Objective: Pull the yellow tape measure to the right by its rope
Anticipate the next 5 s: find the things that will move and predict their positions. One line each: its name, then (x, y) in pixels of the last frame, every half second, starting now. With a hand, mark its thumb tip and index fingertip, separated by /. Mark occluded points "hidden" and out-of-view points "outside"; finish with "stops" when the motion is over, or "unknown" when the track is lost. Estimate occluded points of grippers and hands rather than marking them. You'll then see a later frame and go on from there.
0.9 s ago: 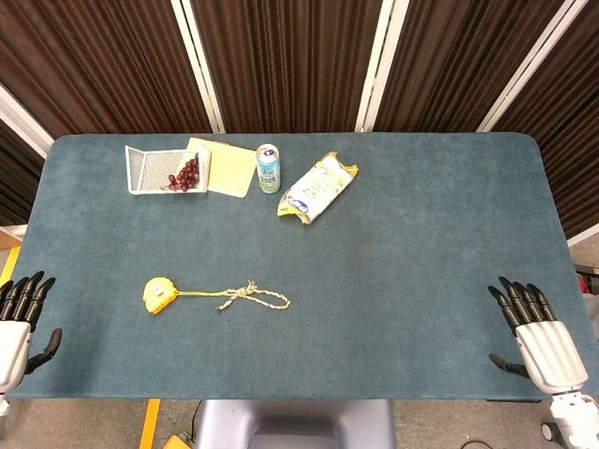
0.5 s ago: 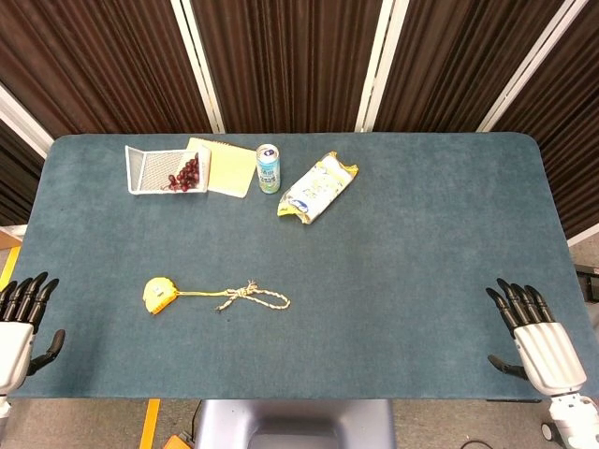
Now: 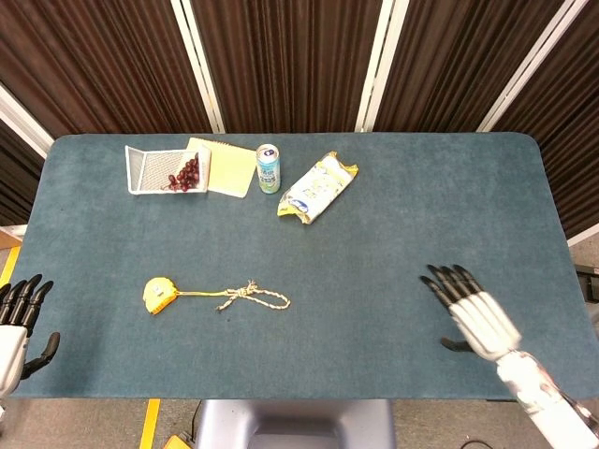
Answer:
yellow tape measure: (160, 295) (160, 295) (160, 295) (160, 295) (160, 295) (161, 295) (169, 295) (204, 296) (276, 293) (358, 289) (385, 289)
knotted rope loop: (253, 296) (253, 296) (253, 296) (253, 296) (253, 296) (254, 300) (265, 301) (302, 289) (374, 277) (459, 274) (479, 273)
left robot hand: (56, 333)/(52, 282) (54, 336)/(51, 284) (50, 337)/(44, 286) (45, 337)/(38, 286) (41, 338)/(34, 285) (37, 339)/(29, 285) (35, 339)/(26, 285) (36, 339)/(27, 286) (39, 339)/(31, 287) (44, 340)/(36, 287) (43, 339)/(36, 287)
right robot hand: (441, 340)/(420, 277) (329, 326)/(295, 282) (305, 323)/(284, 294) (290, 319)/(279, 302) (289, 315)/(281, 303) (290, 315)/(284, 307) (302, 310)/(297, 303) (338, 293)/(334, 285) (414, 278)/(410, 270) (500, 275)/(498, 266) (489, 280)/(478, 254)

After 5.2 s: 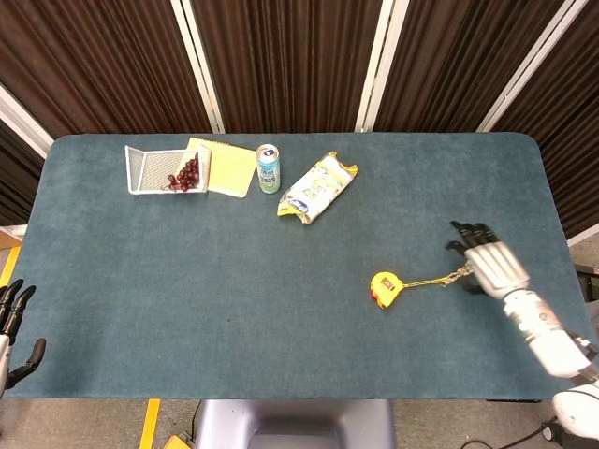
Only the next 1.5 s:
left robot hand: (43, 339)/(36, 286) (45, 338)/(38, 285) (50, 334)/(45, 282) (57, 330)/(54, 280)
right robot hand: (463, 285)/(446, 247) (460, 318)/(452, 253) (503, 346)/(508, 276) (498, 362)/(498, 294)

